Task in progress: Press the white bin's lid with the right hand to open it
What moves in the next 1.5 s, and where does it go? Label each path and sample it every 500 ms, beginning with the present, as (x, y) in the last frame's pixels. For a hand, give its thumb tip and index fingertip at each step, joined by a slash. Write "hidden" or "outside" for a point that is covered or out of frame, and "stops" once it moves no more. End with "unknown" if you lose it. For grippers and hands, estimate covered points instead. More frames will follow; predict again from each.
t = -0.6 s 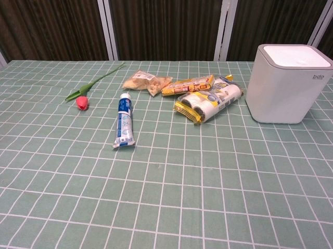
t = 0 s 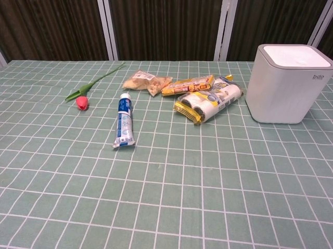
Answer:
white bin lid: (297, 56) (296, 56) (295, 43) (293, 33)
right hand: outside (324, 113)/(301, 64) (329, 92)/(313, 40) outside

